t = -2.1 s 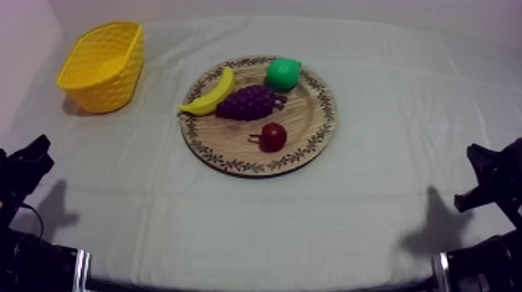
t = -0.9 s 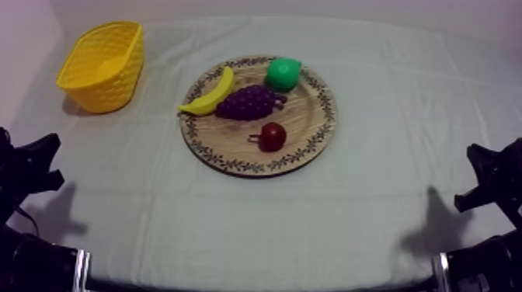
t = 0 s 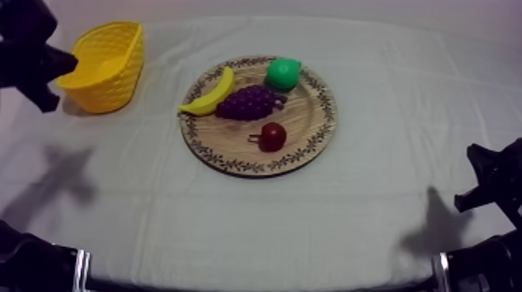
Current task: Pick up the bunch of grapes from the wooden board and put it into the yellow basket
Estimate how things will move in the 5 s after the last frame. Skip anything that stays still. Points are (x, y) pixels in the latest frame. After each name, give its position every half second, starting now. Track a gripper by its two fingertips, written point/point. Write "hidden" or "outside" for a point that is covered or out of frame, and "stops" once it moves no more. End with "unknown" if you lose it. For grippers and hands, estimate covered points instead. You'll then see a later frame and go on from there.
purple bunch of grapes: (250, 104) (250, 104) (250, 104) (250, 104) (250, 104) (250, 104) (250, 104) (250, 104) (250, 104) (249, 103) (251, 86)
robot's left gripper: (68, 75)/(68, 75) (120, 35)/(120, 35) (188, 47)/(188, 47) (222, 59)/(227, 71) (230, 55)/(244, 93) (236, 63)/(251, 101) (244, 75)/(259, 110) (244, 84)/(259, 117) (244, 90)/(260, 122) (243, 94)/(257, 121) (244, 81)/(259, 111)

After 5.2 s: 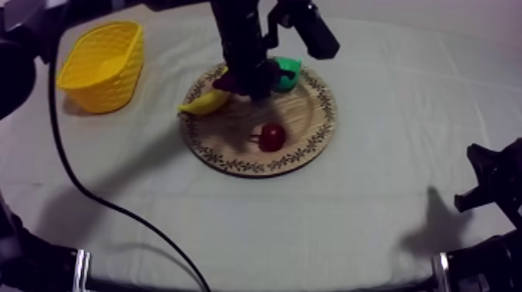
purple bunch of grapes: (251, 79) (235, 53) (208, 28) (142, 15) (98, 19) (86, 31) (93, 49) (100, 62) (108, 66) stops
robot's left gripper: (243, 69)/(258, 100) (241, 43)/(259, 78) (200, 21)/(222, 48) (133, 9)/(159, 22) (83, 17)/(110, 21) (74, 25)/(102, 25) (84, 54)/(111, 53) (81, 62)/(111, 61) (71, 58)/(106, 56) (56, 60)/(93, 56) (43, 58)/(80, 56)

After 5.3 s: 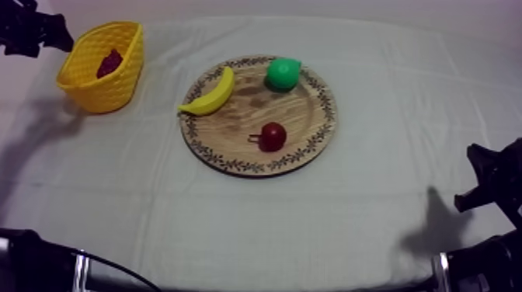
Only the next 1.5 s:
robot's left gripper: (33, 54)/(70, 53) (26, 52)/(60, 57) (19, 70)/(49, 80) (28, 106)/(31, 106)

